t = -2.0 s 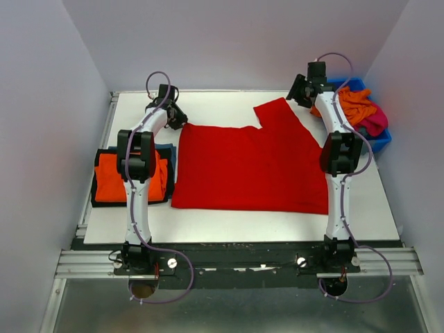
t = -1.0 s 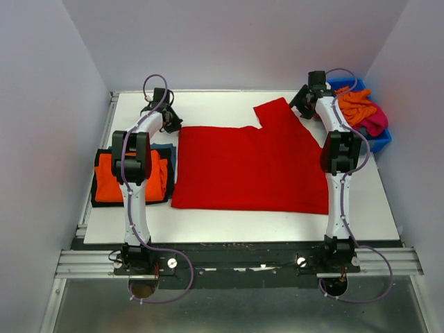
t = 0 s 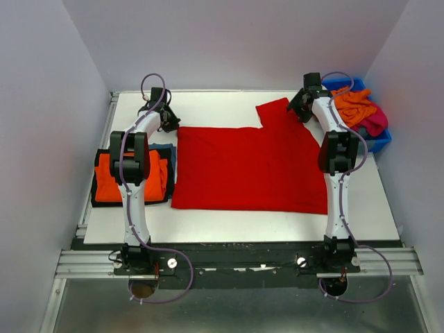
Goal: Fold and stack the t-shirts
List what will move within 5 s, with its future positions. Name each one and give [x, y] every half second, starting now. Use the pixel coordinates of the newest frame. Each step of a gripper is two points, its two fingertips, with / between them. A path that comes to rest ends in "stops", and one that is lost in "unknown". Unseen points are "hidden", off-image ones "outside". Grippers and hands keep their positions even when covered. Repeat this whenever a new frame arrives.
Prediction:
red t-shirt: [255, 165] [255, 165] [255, 165] [255, 165] [255, 165] [255, 165] [256, 166] [256, 168] [256, 171] [255, 174] [256, 177]
robot's left gripper: [177, 127]/[177, 127] [177, 126]/[177, 126] [177, 126]/[177, 126] [177, 124]/[177, 124] [177, 124]/[177, 124] [178, 124]/[178, 124] [178, 124]/[178, 124] [178, 128]/[178, 128] [173, 133]/[173, 133] [177, 140]/[177, 140] [171, 150]/[171, 150]
robot's right gripper: [288, 113]/[298, 121] [292, 114]/[301, 122] [295, 112]/[306, 121] [293, 116]/[304, 125] [292, 119]/[301, 128] [295, 126]/[295, 126] [302, 118]/[302, 118] [305, 123]/[305, 123] [310, 127]/[310, 127] [317, 140]/[317, 140] [317, 153]/[317, 153]

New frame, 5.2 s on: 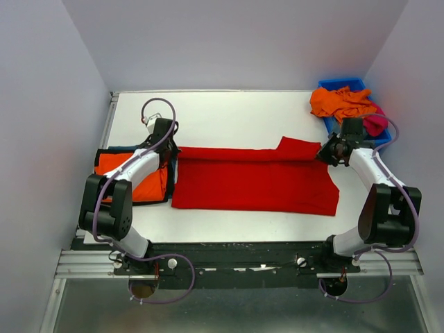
red t-shirt: [256, 178] [255, 172] stops
robot's left gripper: [172, 152]/[172, 152] [177, 133]/[177, 133] [172, 130]/[182, 125] [181, 146]/[193, 140] [172, 167]/[184, 162] [169, 174]/[180, 168] [172, 182]/[178, 178] [177, 182]/[182, 179] [178, 184]/[185, 182] [180, 184]/[180, 184] [180, 177]/[180, 177]
robot's right gripper: [316, 158]/[316, 158] [317, 134]/[317, 134] [307, 119]/[317, 130] [309, 149]/[318, 155] [305, 155]/[310, 158] [306, 155]/[306, 155] [309, 149]/[309, 149] [309, 149]/[309, 149] [308, 150]/[308, 150] [308, 150]/[308, 150] [311, 144]/[311, 144]

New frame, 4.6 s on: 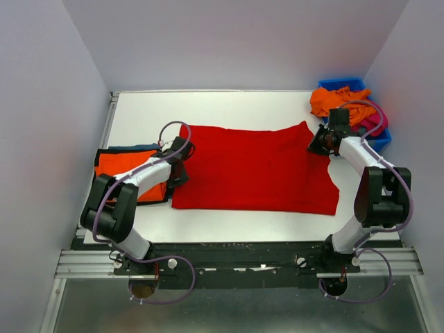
robot's left gripper: [180, 184]/[180, 184] [180, 176]/[180, 176] [174, 186]/[180, 184] [178, 187]/[178, 187] [179, 178]/[179, 178] [175, 184]/[181, 182] [174, 186]/[182, 185] [179, 185]/[179, 185] [178, 178]/[178, 178] [177, 167]/[177, 167] [180, 161]/[180, 161]
robot's right gripper: [308, 150]/[308, 150] [311, 144]/[311, 144] [311, 144]/[311, 144] [311, 144]/[311, 144] [314, 140]/[314, 140] [314, 136]/[314, 136] [313, 136]/[313, 136] [313, 136]/[313, 136] [315, 131]/[315, 131] [317, 128]/[317, 128] [319, 129]/[319, 129]

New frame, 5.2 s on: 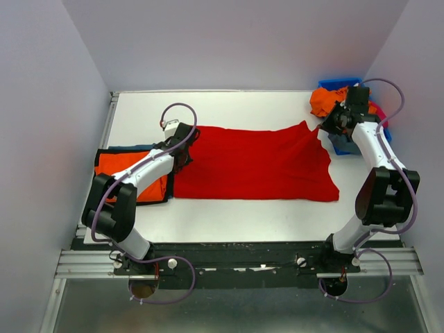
robot's left gripper: [180, 161]/[180, 161] [180, 162]/[183, 161] [177, 138]/[187, 134] [177, 135]/[186, 131] [179, 133]/[187, 129] [180, 129]/[188, 124] [177, 129]/[184, 124] [183, 123]/[183, 123] [181, 128]/[181, 128] [181, 120]/[181, 120] [176, 121]/[184, 116]
robot's right gripper: [320, 127]/[320, 127] [315, 126]/[321, 130] [314, 113]/[324, 120] [301, 116]/[311, 122] [299, 118]/[309, 123] [300, 123]/[300, 123] [300, 124]/[300, 124] [301, 122]/[301, 122] [305, 120]/[305, 120] stops

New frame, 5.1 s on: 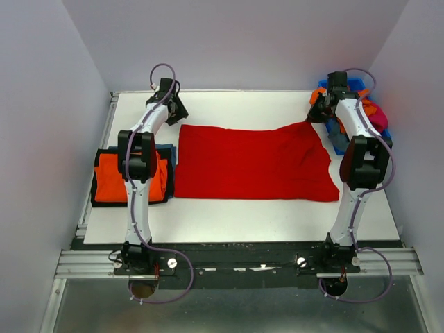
red t-shirt: [255, 163] [255, 163] [255, 163] [255, 163] [255, 163] [255, 163] [255, 164] [255, 168] [257, 172] stops
robot's left gripper: [176, 122]/[184, 117] [180, 125]/[187, 121] [183, 125]/[188, 123] [187, 124]/[187, 124] [184, 123]/[184, 123] [183, 125]/[183, 125] [181, 126]/[181, 126] [180, 133]/[180, 133] [179, 146]/[179, 146] [174, 158]/[174, 158] [175, 157]/[184, 153]
robot's right gripper: [307, 121]/[307, 121] [306, 121]/[306, 121] [306, 121]/[306, 121] [307, 121]/[307, 121] [306, 121]/[306, 121] [308, 123]/[308, 123] [310, 130]/[310, 130] [314, 137]/[314, 137] [317, 159]/[317, 159] [321, 168]/[321, 168] [316, 160]/[328, 168]

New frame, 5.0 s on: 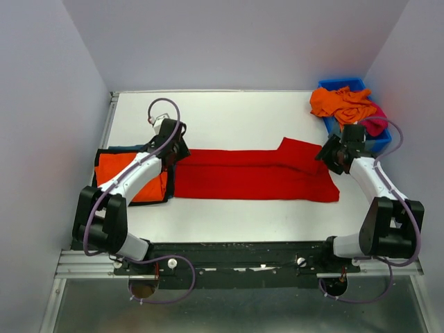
robot's left gripper: [176, 156]/[186, 151] [232, 141]/[240, 139] [247, 148]/[255, 147] [248, 155]/[255, 154] [245, 156]/[252, 155] [245, 157]/[252, 155] [254, 147]/[261, 146] [268, 144]/[276, 142] [286, 149]/[288, 149] [285, 145]/[285, 145] [287, 142]/[287, 142]
robot's right gripper: [316, 158]/[327, 166] [296, 141]/[308, 146] [280, 135]/[288, 137] [280, 138]/[288, 139] [281, 145]/[281, 145] [297, 148]/[297, 148] [296, 158]/[303, 160] [301, 146]/[314, 151] [307, 145]/[320, 150] [309, 149]/[321, 154] [310, 151]/[323, 157]

